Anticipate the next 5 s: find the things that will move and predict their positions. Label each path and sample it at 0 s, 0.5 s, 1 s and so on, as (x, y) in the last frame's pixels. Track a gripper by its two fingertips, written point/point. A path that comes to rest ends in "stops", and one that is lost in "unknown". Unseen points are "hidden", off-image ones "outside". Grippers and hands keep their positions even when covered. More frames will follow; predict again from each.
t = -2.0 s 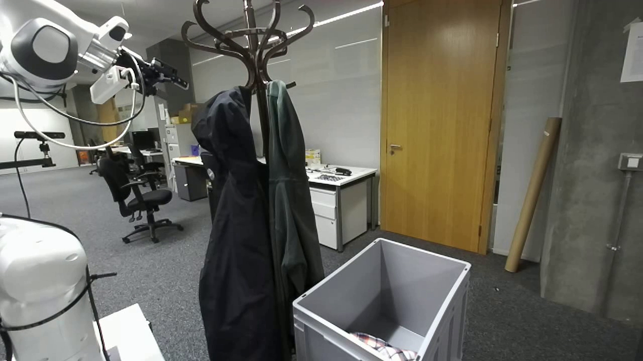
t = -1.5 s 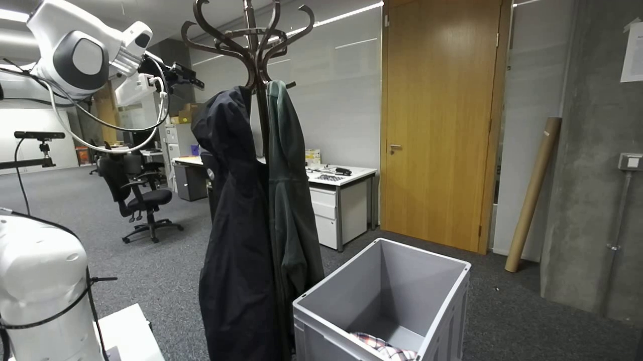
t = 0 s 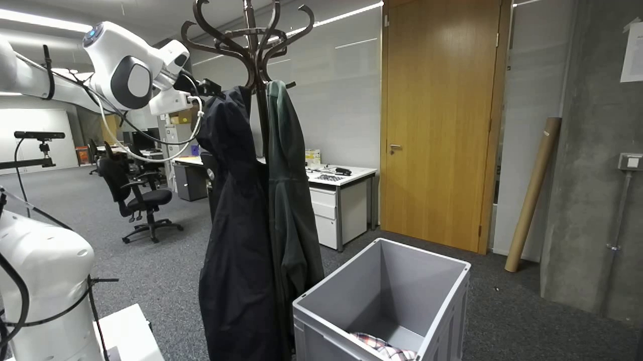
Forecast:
black hooded jacket: (239, 246) (239, 246) (239, 246) (239, 246) (236, 244) (233, 242) (229, 238) (227, 233) (228, 226) (235, 219) (251, 217)
gripper: (225, 98)/(205, 103) (230, 99)/(210, 105) (232, 98)/(217, 102) (227, 98)/(224, 99) (225, 89)/(224, 89) (222, 80)/(221, 80) (219, 68)/(218, 68) (218, 51)/(217, 51) (218, 30)/(218, 31) (223, 2)/(223, 2) outside

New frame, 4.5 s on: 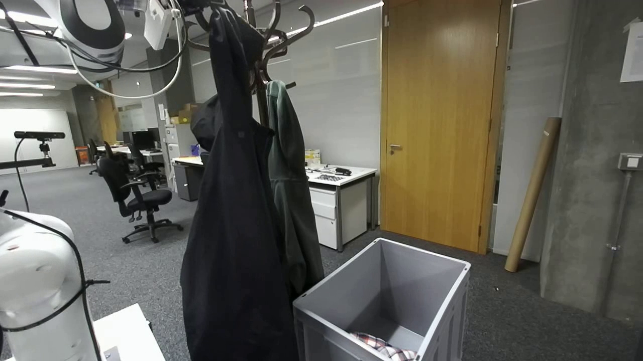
black hooded jacket: (235, 219) (251, 217) (253, 217) (243, 217) (247, 217) (268, 218) (287, 213) (294, 204) (297, 197) (305, 195) (311, 196)

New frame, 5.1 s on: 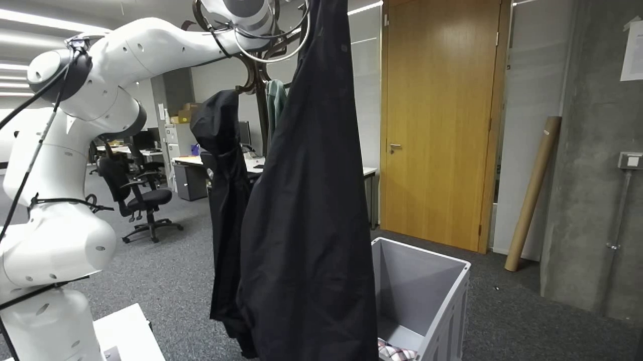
black hooded jacket: (312, 197) (319, 199) (329, 206) (331, 214) (332, 222) (334, 228) (341, 234) (341, 234) (343, 235) (343, 239) (345, 244)
gripper: outside outside outside outside (362, 15)/(362, 15) (366, 28)/(366, 28) (377, 37)/(377, 37) (378, 36)/(378, 36) (380, 42)/(380, 42) (378, 49)/(378, 49) (365, 70)/(365, 70)

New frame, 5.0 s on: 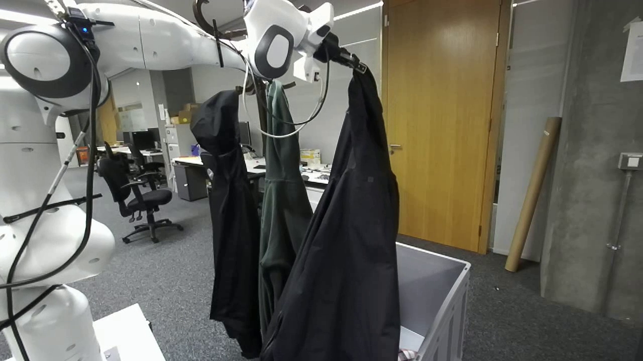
black hooded jacket: (345, 244) (354, 257) (356, 263) (356, 266) (355, 270) (354, 273) (353, 277) (350, 285) (339, 313) (335, 324) (335, 324)
gripper: (365, 70)/(365, 70) (377, 103)/(376, 103) (383, 119)/(383, 119) (386, 128)/(386, 128) (387, 136)/(386, 135) (388, 145)/(387, 145) (388, 153)/(388, 152) (392, 160)/(387, 158) (397, 156)/(383, 151) (398, 146)/(380, 142) (400, 118)/(381, 118)

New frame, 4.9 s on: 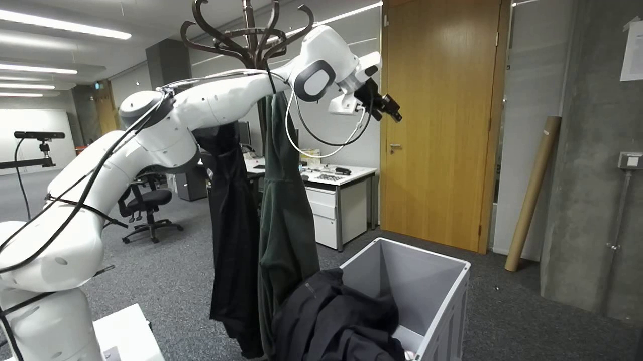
gripper: (400, 122)/(381, 121) (400, 97)/(380, 102) (394, 76)/(371, 89) (383, 70)/(359, 86) (379, 71)/(356, 90) (368, 71)/(344, 89) (351, 69)/(328, 87) (329, 85)/(307, 102) (311, 104)/(288, 115) (301, 132)/(278, 136) (306, 149)/(286, 150)

